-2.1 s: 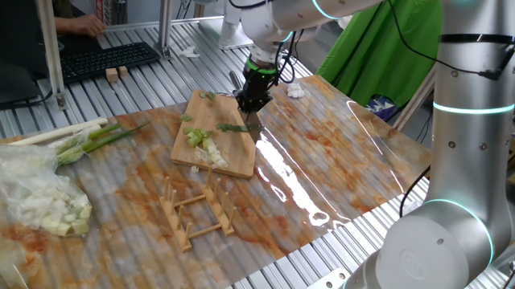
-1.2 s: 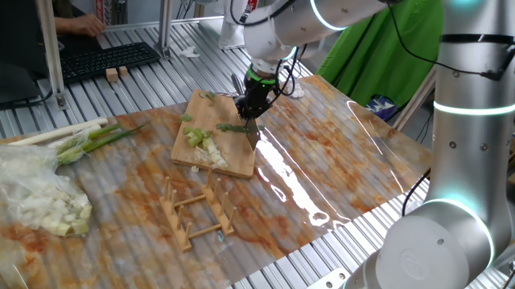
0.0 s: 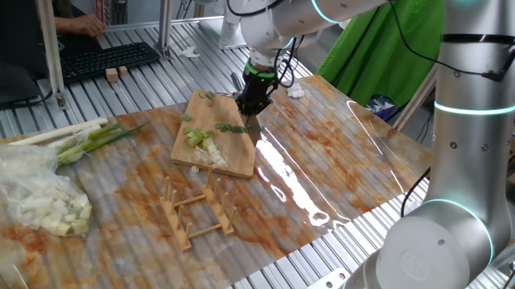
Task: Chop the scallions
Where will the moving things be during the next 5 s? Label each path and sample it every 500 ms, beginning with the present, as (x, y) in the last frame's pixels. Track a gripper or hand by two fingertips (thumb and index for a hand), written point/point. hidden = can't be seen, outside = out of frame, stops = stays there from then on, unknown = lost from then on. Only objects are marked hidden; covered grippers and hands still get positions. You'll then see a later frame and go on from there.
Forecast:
pile of pale chopped scallion: (205, 146) (205, 146) (205, 146) (205, 146) (203, 146) (197, 146) stops

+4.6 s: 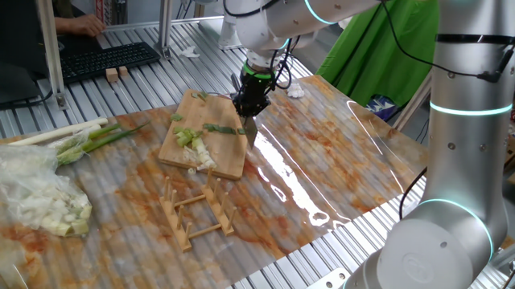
steel cleaver: (246, 116) (247, 122) (246, 123) (241, 123) (239, 118) (238, 115) (243, 109) (257, 94) (262, 87) stops
long dark green scallion leaf: (229, 130) (229, 130) (228, 130) (225, 131) (221, 130) (218, 129) stops
short dark green scallion piece: (251, 131) (251, 131) (251, 133) (249, 134) (249, 134) (249, 134) (249, 134) (249, 134) (249, 134) (249, 134) (236, 126)
human hand: (101, 25)/(106, 30) (101, 25)/(106, 30) (101, 25)/(106, 30) (101, 25)/(106, 30) (101, 25)/(106, 30) (101, 25)/(106, 30) (103, 19)/(107, 25) (170, 72)/(177, 83) (220, 102)/(230, 116) (241, 119)/(248, 130) (229, 116)/(234, 123)
gripper: (243, 122)/(244, 122) (243, 128)/(243, 128) (243, 128)/(243, 128) (238, 128)/(238, 128) (235, 124)/(235, 124) (235, 120)/(235, 120) (240, 116)/(241, 116) (254, 103)/(255, 103) (260, 93)/(260, 93) stops

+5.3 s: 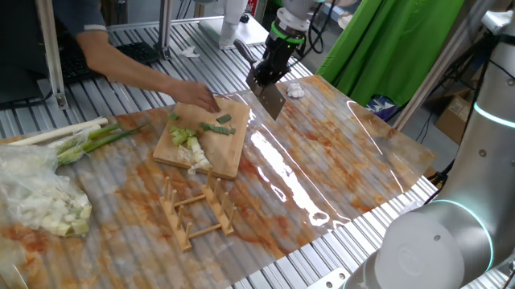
steel cleaver: (264, 88) (256, 91) (247, 95) (239, 99) (224, 107) (223, 109) stops
human hand: (214, 106)/(219, 112) (165, 74)/(170, 79) (116, 41)/(120, 46) (87, 22)/(91, 27) stops
gripper: (257, 93)/(258, 93) (257, 93)/(257, 93) (246, 96)/(247, 96) (234, 104)/(234, 104) (224, 113)/(224, 112) (222, 114)/(222, 114) stops

